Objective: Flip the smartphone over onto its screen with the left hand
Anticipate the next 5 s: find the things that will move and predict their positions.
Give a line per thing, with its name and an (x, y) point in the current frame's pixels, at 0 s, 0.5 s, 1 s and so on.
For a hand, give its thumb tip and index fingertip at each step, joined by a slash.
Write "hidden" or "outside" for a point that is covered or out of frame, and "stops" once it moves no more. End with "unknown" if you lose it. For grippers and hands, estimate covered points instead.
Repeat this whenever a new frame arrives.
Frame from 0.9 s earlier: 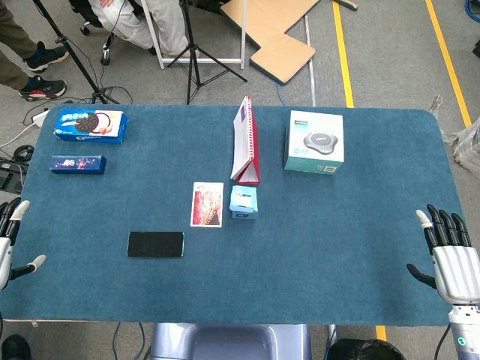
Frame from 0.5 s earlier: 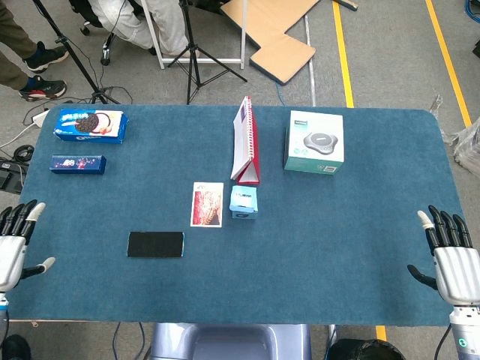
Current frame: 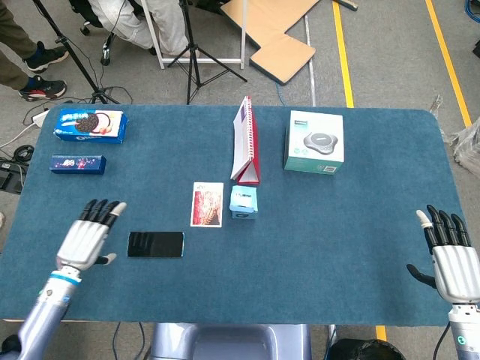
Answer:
light blue smartphone: (156, 245) (156, 245) (156, 245) (156, 245) (156, 245) (156, 244) (171, 238) (195, 234) (190, 241) (183, 246) (181, 254)
left robot hand: (115, 256)/(125, 204) (163, 264)/(180, 220) (170, 264)/(186, 224) (168, 262)/(183, 223) (168, 261)/(181, 225) (167, 262)/(180, 227) (185, 256)/(193, 221) (197, 250)/(196, 214) (187, 248)/(186, 213) (180, 251)/(180, 214) (166, 249)/(157, 198)

